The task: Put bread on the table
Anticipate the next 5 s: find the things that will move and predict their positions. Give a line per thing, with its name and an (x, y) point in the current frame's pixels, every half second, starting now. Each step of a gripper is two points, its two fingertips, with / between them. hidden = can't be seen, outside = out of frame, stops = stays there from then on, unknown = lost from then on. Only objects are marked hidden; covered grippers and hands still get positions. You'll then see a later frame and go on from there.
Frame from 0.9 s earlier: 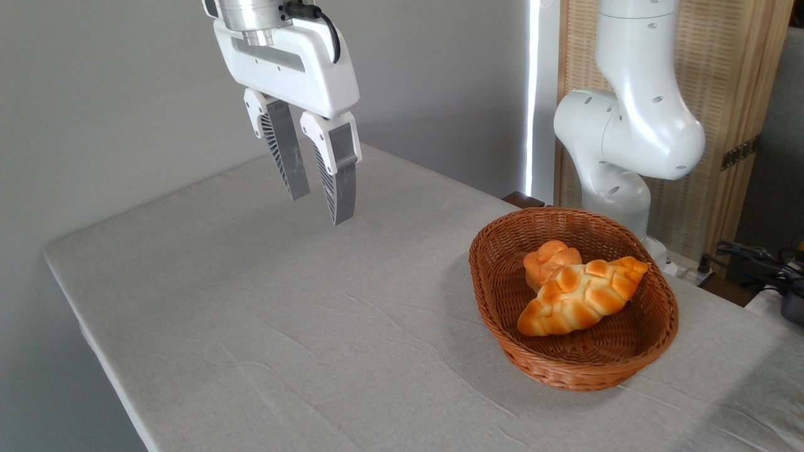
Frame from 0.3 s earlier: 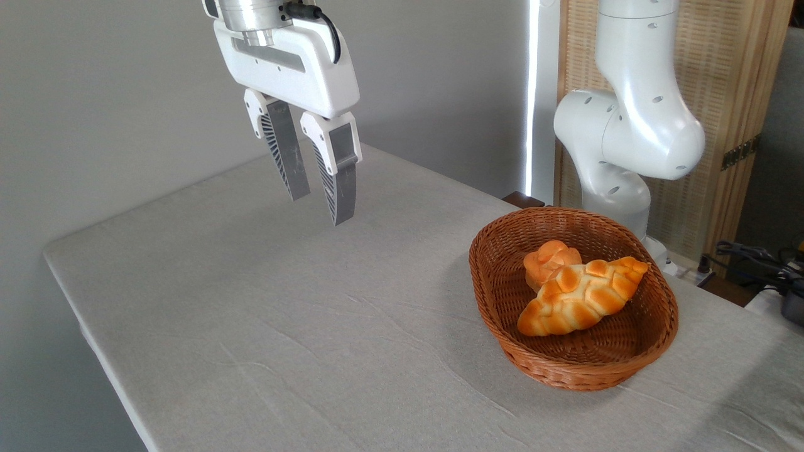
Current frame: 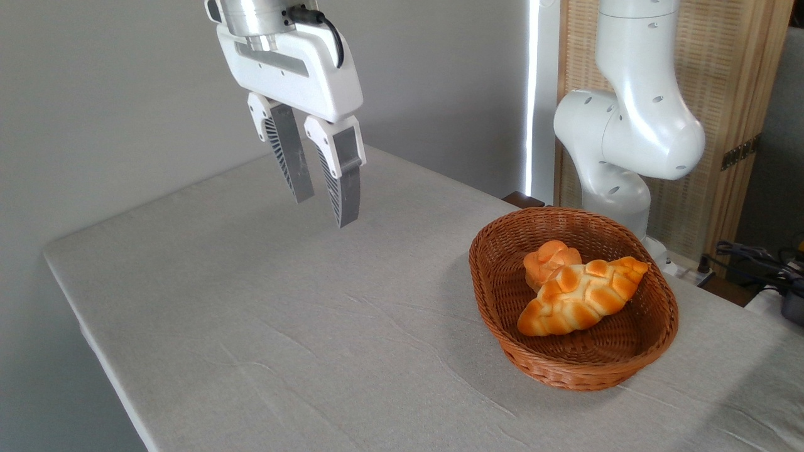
long braided bread loaf: (582, 298) (582, 298) (582, 298) (582, 298) (584, 303) (585, 305) (585, 308) (584, 307) (578, 291) (543, 258) (420, 229)
robot gripper: (305, 200)/(347, 225) (377, 198)/(416, 227) (500, 223)/(540, 265) (536, 263)/(577, 305) (558, 281)/(600, 326) (562, 289)/(603, 333) (567, 293)/(595, 327) (566, 294)/(589, 322) (560, 280)/(579, 303) (525, 250)/(539, 267) (405, 221)/(414, 235)

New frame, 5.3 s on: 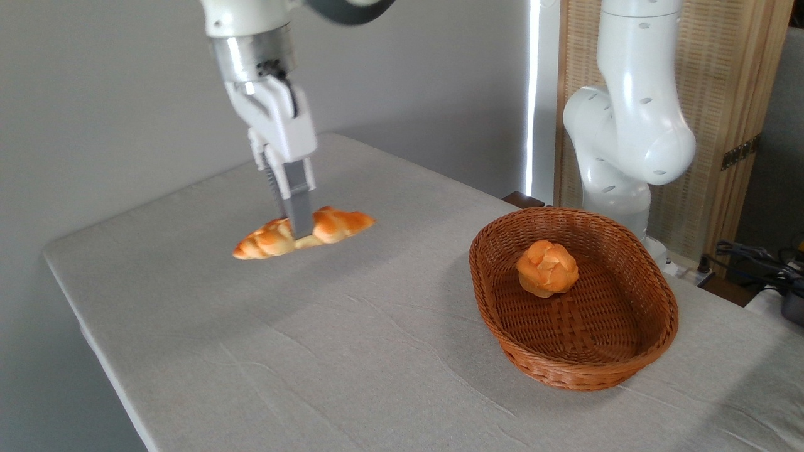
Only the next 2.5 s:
long braided bread loaf: (303, 232) (299, 249) (294, 266) (293, 277) (293, 284) (293, 291)
robot gripper: (293, 222)/(304, 237) (290, 241)/(299, 256) (286, 260)/(295, 275) (289, 252)/(305, 270) (294, 226)/(324, 249) (300, 201)/(344, 229)

